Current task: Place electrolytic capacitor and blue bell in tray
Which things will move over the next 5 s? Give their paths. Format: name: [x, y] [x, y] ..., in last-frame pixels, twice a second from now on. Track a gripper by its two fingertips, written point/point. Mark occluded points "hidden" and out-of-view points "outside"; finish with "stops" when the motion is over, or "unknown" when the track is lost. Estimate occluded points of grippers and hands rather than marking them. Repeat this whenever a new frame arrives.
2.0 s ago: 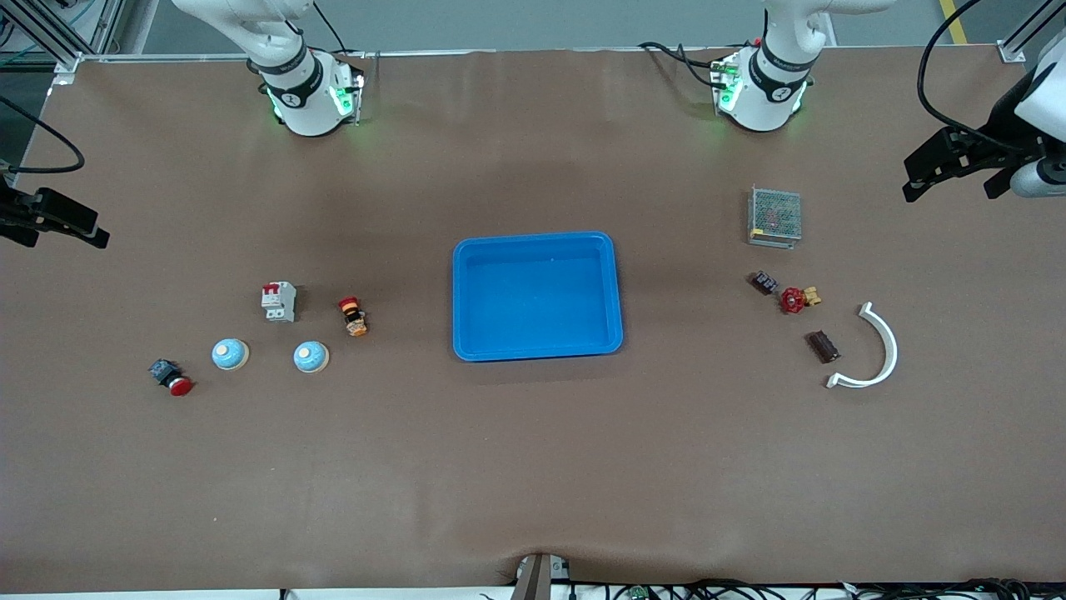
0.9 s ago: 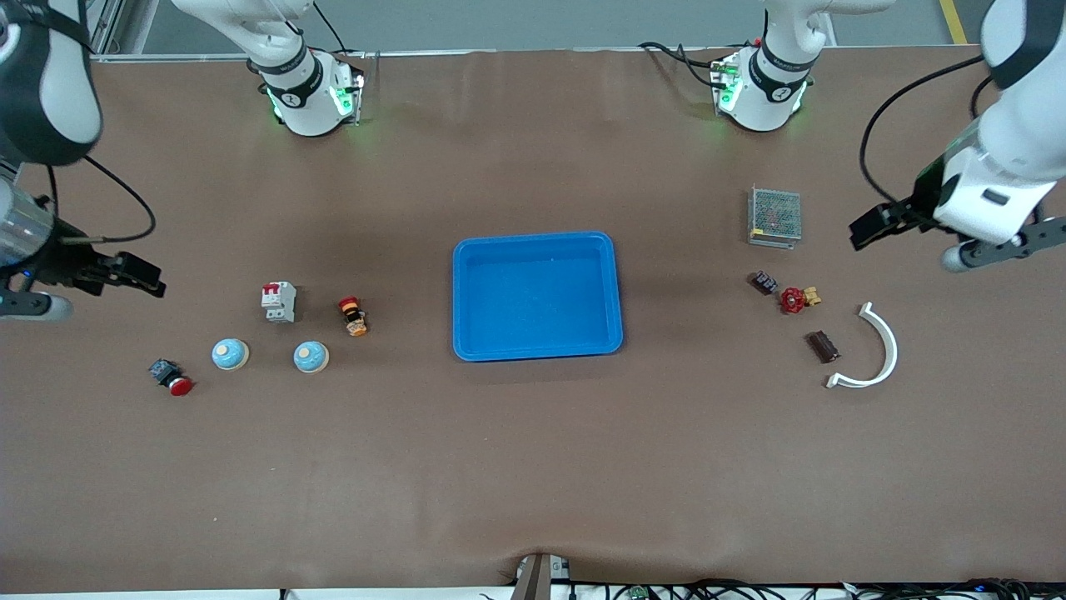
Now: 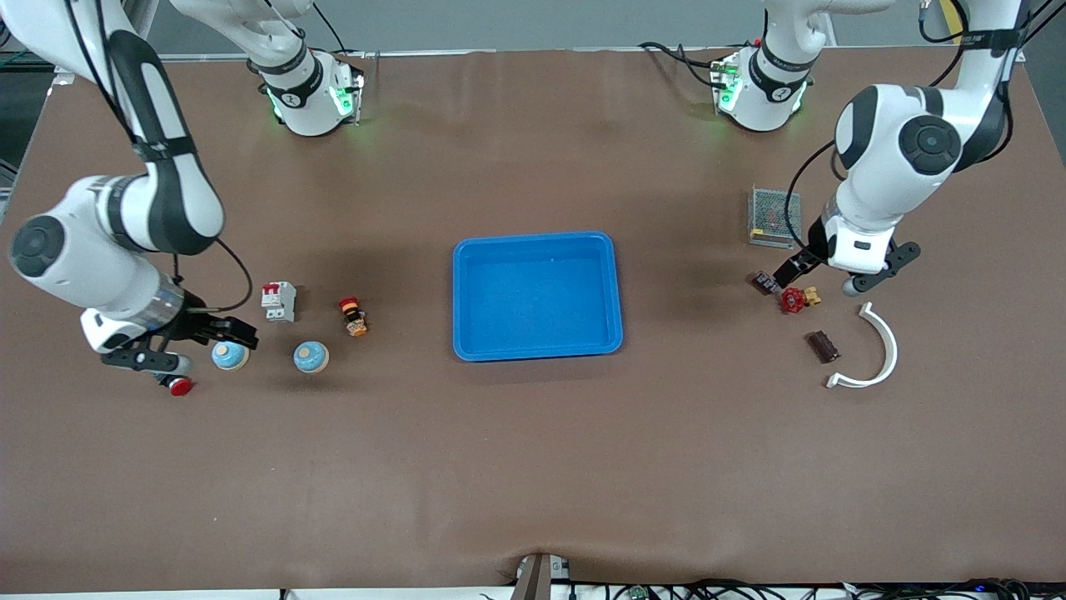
light blue bell: [311, 357] [311, 357] [311, 357] [311, 357] [311, 356] [308, 354] [314, 345] [352, 324] [413, 299] [452, 275] [475, 259]
black electrolytic capacitor: [765, 283] [765, 283] [765, 283] [765, 283] [756, 286] [709, 297] [651, 299] [609, 291] [591, 281] stops
robot's left gripper: [782, 284]/[818, 260] [766, 287]/[794, 261] [761, 287]/[784, 265] [755, 290]/[776, 271] [758, 294]/[768, 285] [706, 305]/[715, 294] [644, 310]/[651, 296] [602, 298]/[608, 284] [585, 284]/[591, 271] [583, 281]/[589, 267] [574, 294]/[588, 257]
robot's right gripper: [210, 341]/[254, 345] [265, 357]/[306, 363] [283, 360]/[322, 368] [296, 355]/[335, 363] [296, 354]/[335, 361] [298, 353]/[326, 357] [297, 343]/[325, 351] [343, 316]/[366, 337] [402, 291]/[415, 320] [450, 260]/[459, 290] [473, 240]/[480, 268]

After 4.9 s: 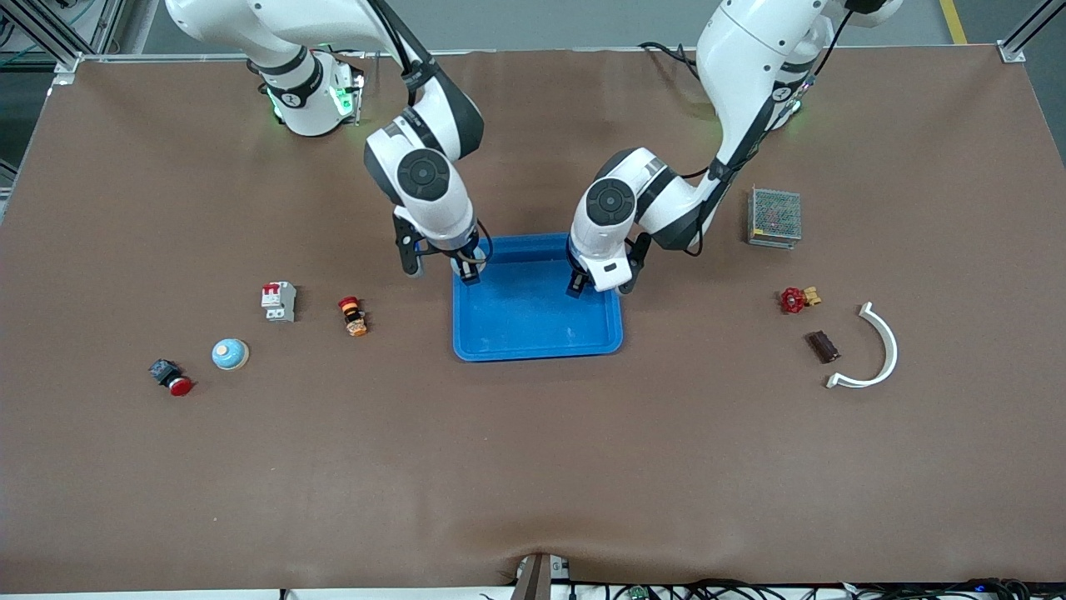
light blue bell: [471, 260] [485, 255] [487, 266] [490, 273] stops
dark brown electrolytic capacitor: [823, 347] [823, 347] [823, 347] hidden [823, 347] [823, 347] [823, 347] [823, 347] [790, 344] [750, 341] [680, 332]
robot's left gripper: [574, 288]/[587, 257] [606, 305]/[621, 264] [699, 329]/[721, 288] [780, 339]/[811, 304] [825, 350]/[859, 321] [821, 355]/[855, 329] [816, 353]/[840, 335] [819, 350]/[831, 341] [802, 351]/[813, 341] [748, 345]/[758, 333] [670, 330]/[678, 317]
robot's right gripper: [467, 246]/[474, 274] [482, 239]/[489, 267] [484, 253]/[490, 280] [488, 258]/[495, 285] [490, 262]/[496, 289] [492, 266]/[499, 292] [486, 260]/[499, 297] [466, 261]/[489, 297] [401, 285]/[441, 307] [318, 307]/[368, 314] [238, 322]/[289, 311]

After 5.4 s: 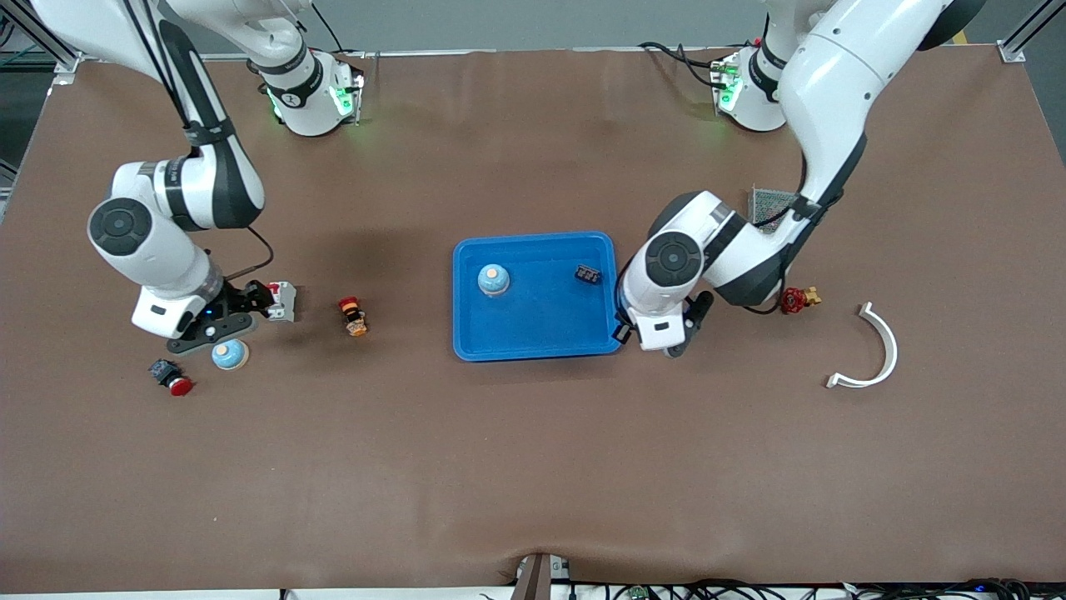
dark brown electrolytic capacitor: [626, 325] [587, 318] stops
robot's left gripper: [625, 326]/[633, 313] [584, 320]/[592, 307] [579, 316]/[587, 304] [574, 330]/[589, 305] [597, 368]/[618, 326] [656, 367]/[689, 329] [734, 354]/[778, 322] [795, 334]/[851, 307] [816, 307]/[874, 279] [856, 267]/[921, 247] [897, 230]/[964, 217]
robot's right gripper: [215, 333]/[264, 315] [164, 330]/[214, 315] [179, 329]/[223, 320] [188, 334]/[231, 327] [200, 344]/[244, 338] [201, 351]/[244, 346] [203, 356]/[246, 351] [206, 357]/[249, 352] [209, 359]/[251, 354] [217, 360]/[250, 356] [220, 358]/[249, 356]

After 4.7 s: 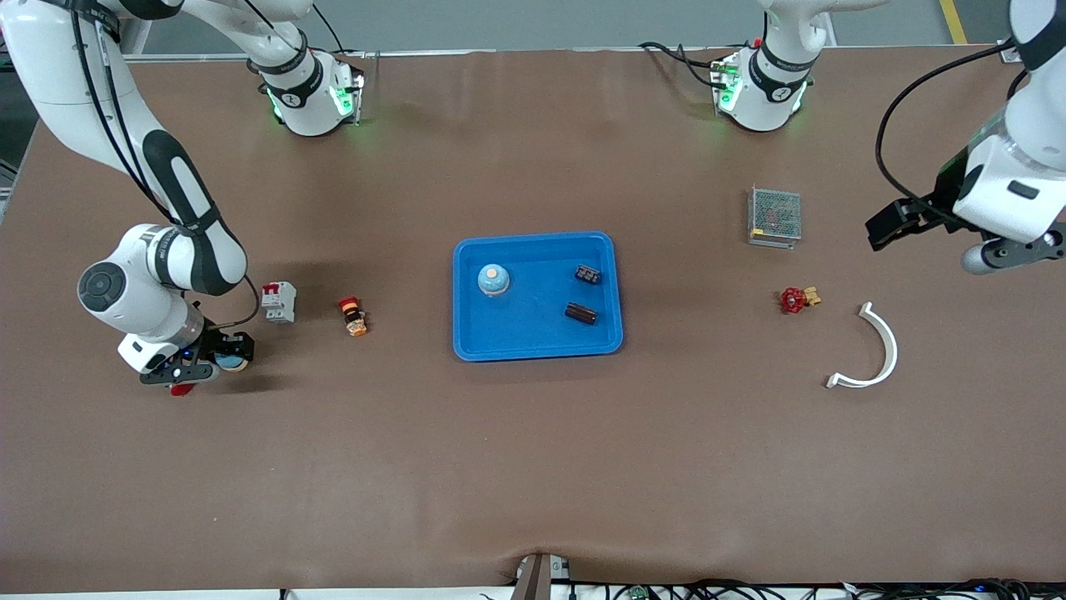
light blue bell: [232, 355] [246, 348] [325, 345] [389, 338] [437, 328] [477, 317] [487, 312] [493, 315] stops
robot's left gripper: [875, 246]/[942, 229] [905, 220]/[974, 208] [919, 202]/[990, 192] [921, 200]/[993, 191] [928, 200]/[1000, 191] [928, 200]/[1000, 191] [930, 201]/[1002, 192] [934, 201]/[1006, 192] [933, 201]/[1005, 192] [922, 199]/[994, 192] [917, 200]/[990, 193]
robot's right gripper: [219, 360]/[248, 357] [228, 351]/[257, 352] [311, 342]/[337, 358] [376, 333]/[394, 357] [430, 317]/[441, 345] [473, 307]/[482, 334] [480, 302]/[490, 328] [486, 304]/[496, 330] [488, 308]/[498, 334] [490, 302]/[506, 336] [486, 294]/[505, 331]

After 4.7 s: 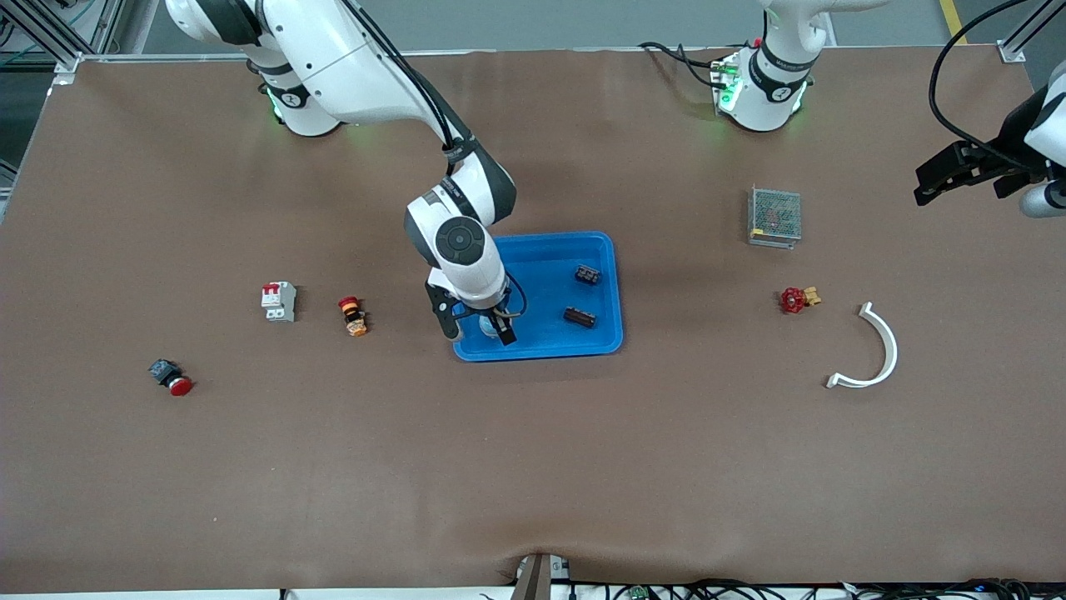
robot's left gripper: [920, 200]/[993, 192] [913, 200]/[986, 194] [907, 200]/[980, 194] [904, 200]/[976, 195] [903, 201]/[976, 196] [899, 203]/[972, 199] stops
robot's right gripper: [491, 298]/[508, 335] [475, 293]/[499, 329] [412, 302]/[452, 325] [336, 330]/[383, 343] [272, 345]/[322, 351] [210, 351]/[261, 352] [166, 342]/[216, 343] [94, 280]/[156, 281] [62, 223]/[135, 227] [38, 220]/[109, 224] [29, 227]/[99, 231]

